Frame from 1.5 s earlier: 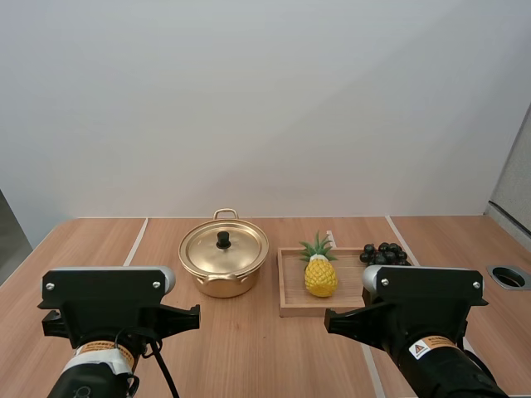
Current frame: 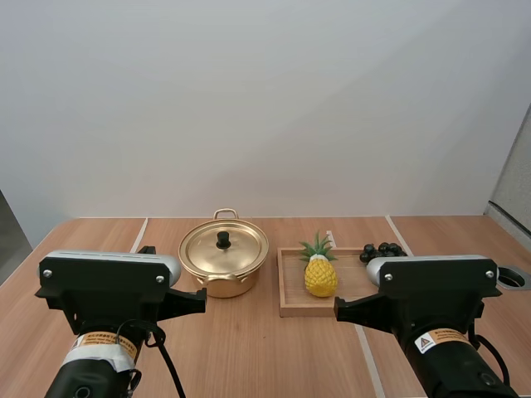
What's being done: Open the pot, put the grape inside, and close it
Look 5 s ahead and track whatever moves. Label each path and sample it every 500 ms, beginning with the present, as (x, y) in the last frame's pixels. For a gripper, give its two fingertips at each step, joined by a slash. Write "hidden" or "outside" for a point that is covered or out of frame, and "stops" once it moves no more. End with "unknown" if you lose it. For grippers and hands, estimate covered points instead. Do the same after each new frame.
robot's left gripper: (149, 254)/(149, 254) (155, 187)/(155, 187) outside outside outside (157, 7)/(157, 7) (176, 109)/(176, 109) (158, 111)/(197, 114) (166, 119)/(211, 126) (188, 186)/(227, 192) (197, 208)/(231, 219)
robot's right gripper: (384, 271)/(384, 271) (438, 162)/(438, 162) outside outside outside (437, 126)/(437, 126) (437, 147)/(437, 147) (432, 145)/(485, 145) (423, 145)/(480, 146) stops

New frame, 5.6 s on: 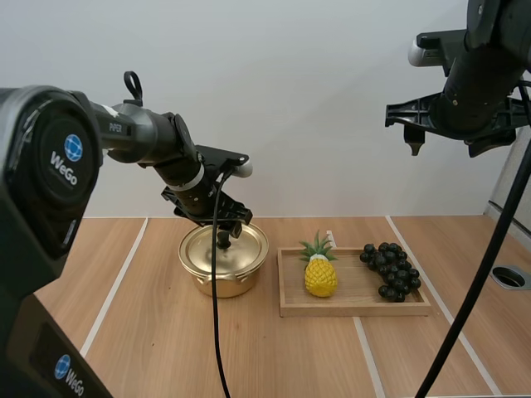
gold pot lid with black knob: (224, 247) (224, 247) (222, 211) (220, 175) (218, 153) hidden hidden hidden hidden hidden hidden
robot's left gripper: (207, 222)/(239, 232) (208, 231)/(239, 241) (218, 234)/(230, 238) (219, 195)/(232, 198) (209, 104)/(224, 107) outside outside outside stops
robot's right gripper: (415, 146)/(471, 148) (415, 146)/(470, 148) (415, 146)/(470, 148) (415, 146)/(470, 148) (414, 147)/(470, 146) (399, 148)/(452, 146) (390, 165)/(438, 164) (375, 195)/(418, 196) (385, 247)/(429, 246) (382, 255)/(423, 253) (382, 265)/(421, 262)

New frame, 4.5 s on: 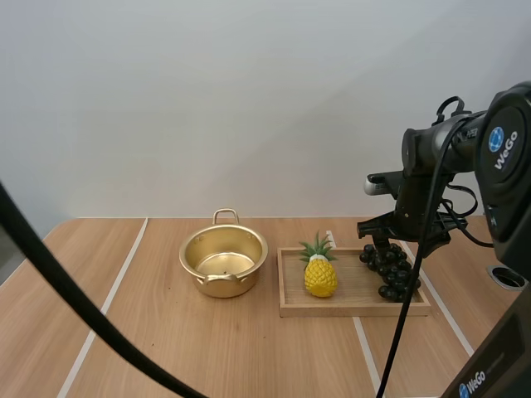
bunch of dark grapes: (392, 270) (393, 270) (393, 270) (392, 258) (390, 228) (372, 175) (300, 156) (249, 187) (227, 214) (220, 238) (219, 253)
robot's right gripper: (382, 255)/(423, 253) (382, 265)/(421, 262) (386, 272)/(412, 269) (391, 262)/(400, 261) (397, 221)/(403, 220) (388, 162)/(394, 161) (309, 148)/(313, 148) (246, 176)/(249, 173) (238, 212)/(241, 210) (231, 234)/(234, 232) (243, 257)/(245, 254)

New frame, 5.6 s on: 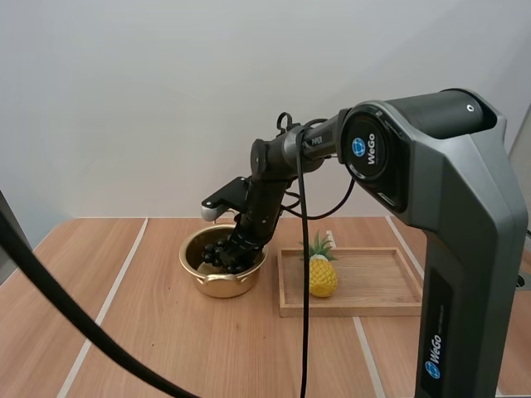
robot's left gripper: outside outside outside outside outside outside outside outside outside outside (161, 7)/(182, 11)
robot's right gripper: (245, 260)/(248, 258) (231, 266)/(234, 264) (233, 265)/(235, 263) (223, 270)/(243, 251) (212, 252)/(236, 233) (214, 201)/(243, 185) (283, 87)/(321, 79) (363, 8)/outside outside outside outside

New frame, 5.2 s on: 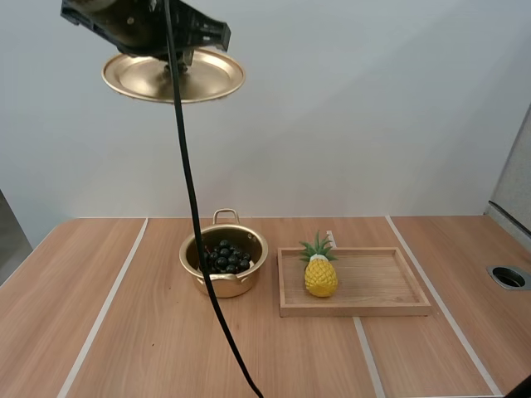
gold pot lid with black knob: (173, 75) (183, 167) (191, 187) (206, 202) (217, 217) (221, 229) (222, 237) (223, 242) (224, 244) stops
robot's left gripper: (165, 48)/(185, 52) (177, 149)/(194, 152) (181, 170)/(197, 174) (191, 194)/(206, 197) (216, 193)/(230, 197) (219, 214)/(233, 218) (220, 223)/(233, 226) (221, 229)/(234, 232) (222, 234)/(234, 238) (222, 235)/(235, 239) (222, 239)/(235, 242)

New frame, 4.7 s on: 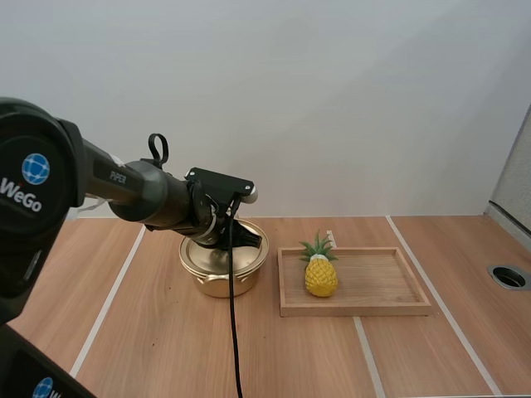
robot's left gripper: (222, 238)/(235, 242) (222, 239)/(235, 242) (213, 236)/(245, 245) (215, 207)/(250, 217) (185, 109)/(224, 119) outside outside (109, 24)/(109, 24) (87, 51)/(87, 51) (98, 75)/(98, 75) (122, 151)/(123, 151)
robot's right gripper: outside outside outside outside outside outside outside (381, 74)/(381, 74) (385, 107)/(385, 107) (389, 115)/(389, 115) (378, 157)/(378, 157)

